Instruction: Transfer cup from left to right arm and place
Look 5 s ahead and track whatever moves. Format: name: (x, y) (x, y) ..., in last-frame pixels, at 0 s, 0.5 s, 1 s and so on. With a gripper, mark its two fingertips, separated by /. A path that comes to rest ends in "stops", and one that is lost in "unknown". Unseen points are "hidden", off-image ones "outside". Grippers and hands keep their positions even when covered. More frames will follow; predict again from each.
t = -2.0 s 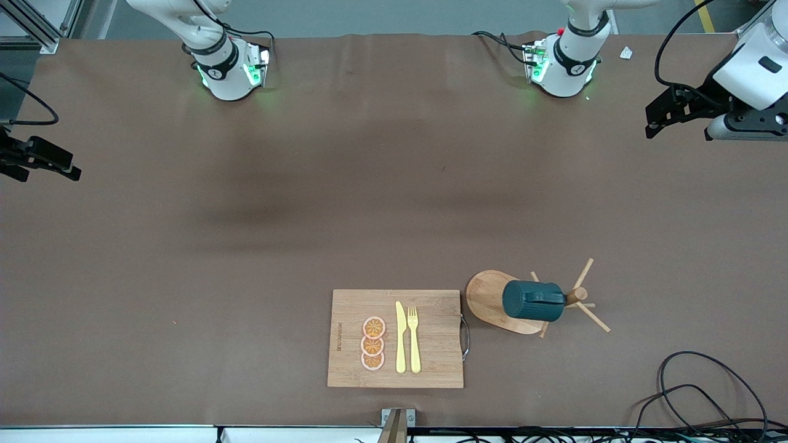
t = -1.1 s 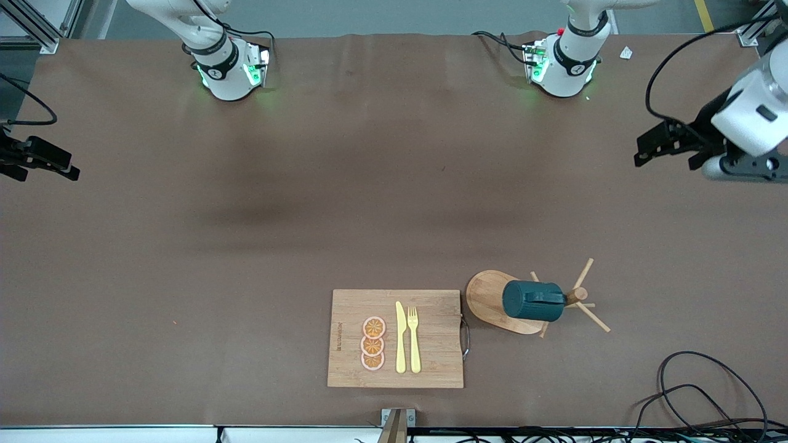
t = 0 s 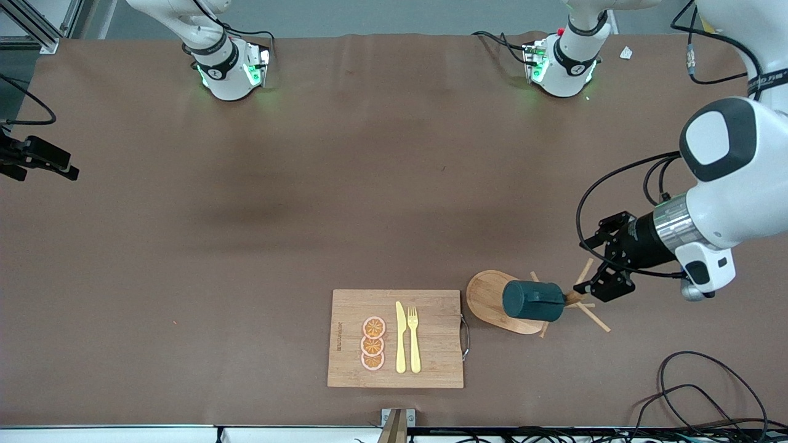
dark teal cup: (533, 300) (533, 300) (533, 300) (533, 300) (533, 300) (533, 300) (532, 300) (516, 294) (454, 261) (401, 238) (366, 228)
robot's left gripper: (577, 290)/(582, 249) (568, 307)/(564, 263) (555, 314)/(547, 271) (545, 320)/(537, 277) (534, 320)/(528, 278) (533, 320)/(528, 279) (532, 318)/(527, 283) (517, 313)/(516, 278) (442, 274)/(460, 247) (381, 238)/(410, 225) (353, 228)/(382, 222)

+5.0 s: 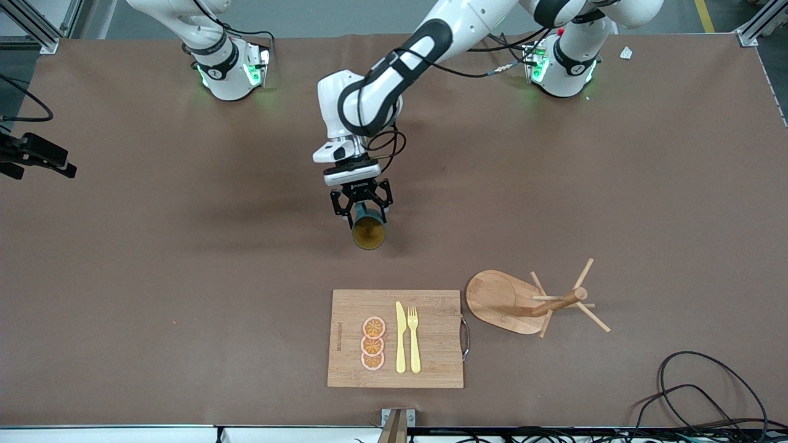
dark teal cup: (367, 228) (352, 229) (350, 226) stops
robot's left gripper: (354, 227)/(383, 222) (339, 231)/(367, 231) (335, 223)/(362, 225) (331, 209)/(362, 210) (329, 174)/(360, 169) (335, 172)/(371, 160) (447, 222)/(491, 204) (549, 244)/(601, 235) (628, 210)/(686, 207) (655, 167)/(711, 168) (654, 151)/(710, 153)
robot's right gripper: (24, 175)/(73, 173) (23, 175)/(72, 173) (23, 175)/(72, 173) (23, 175)/(72, 173) (23, 175)/(72, 173) (23, 175)/(72, 173) (28, 174)/(77, 172) (85, 175)/(133, 174) (212, 198)/(252, 200) (276, 199)/(311, 205) (297, 214)/(329, 222)

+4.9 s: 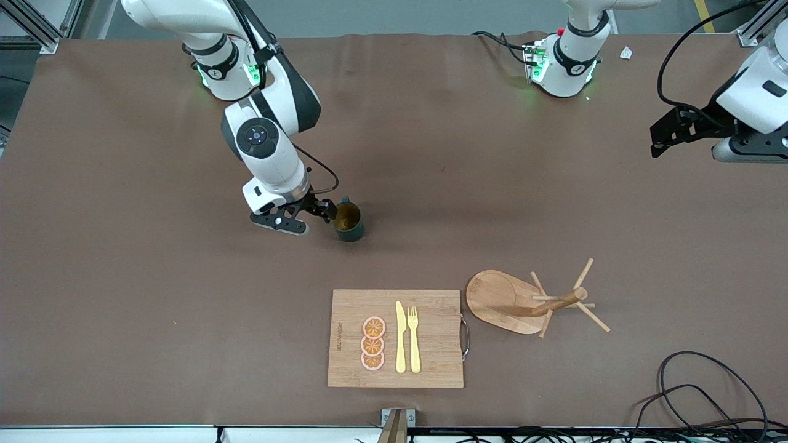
dark teal cup: (347, 221) (347, 221) (347, 221) (347, 221) (347, 221) (341, 222) (302, 225) (261, 225) (219, 220) (186, 215) (176, 208)
robot's right gripper: (295, 212)/(327, 219) (311, 211)/(343, 218) (315, 209)/(347, 215) (323, 215)/(344, 219) (330, 218)/(338, 220) (333, 220)/(335, 221) (301, 226)/(303, 226) (242, 227)/(244, 227) (199, 225)/(200, 225) (168, 225)/(169, 224) (159, 219)/(160, 218)

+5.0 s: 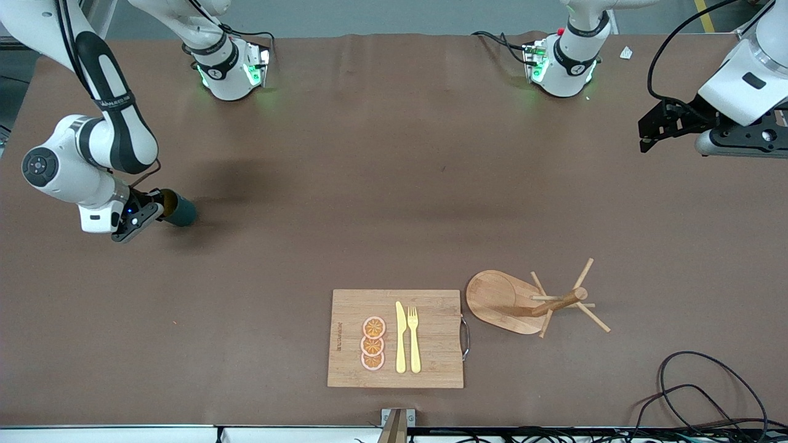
dark teal cup: (175, 208) (176, 210) (176, 213) (178, 215) (188, 214) stops
robot's right gripper: (159, 218)/(161, 217) (162, 215)/(164, 214) (161, 228)/(162, 226) (162, 227)/(163, 226) (176, 227)/(177, 225) (181, 226)/(182, 224) (174, 234)/(187, 214) (141, 241)/(164, 211) (89, 221)/(127, 200) (51, 183)/(95, 177) (37, 170)/(83, 174)

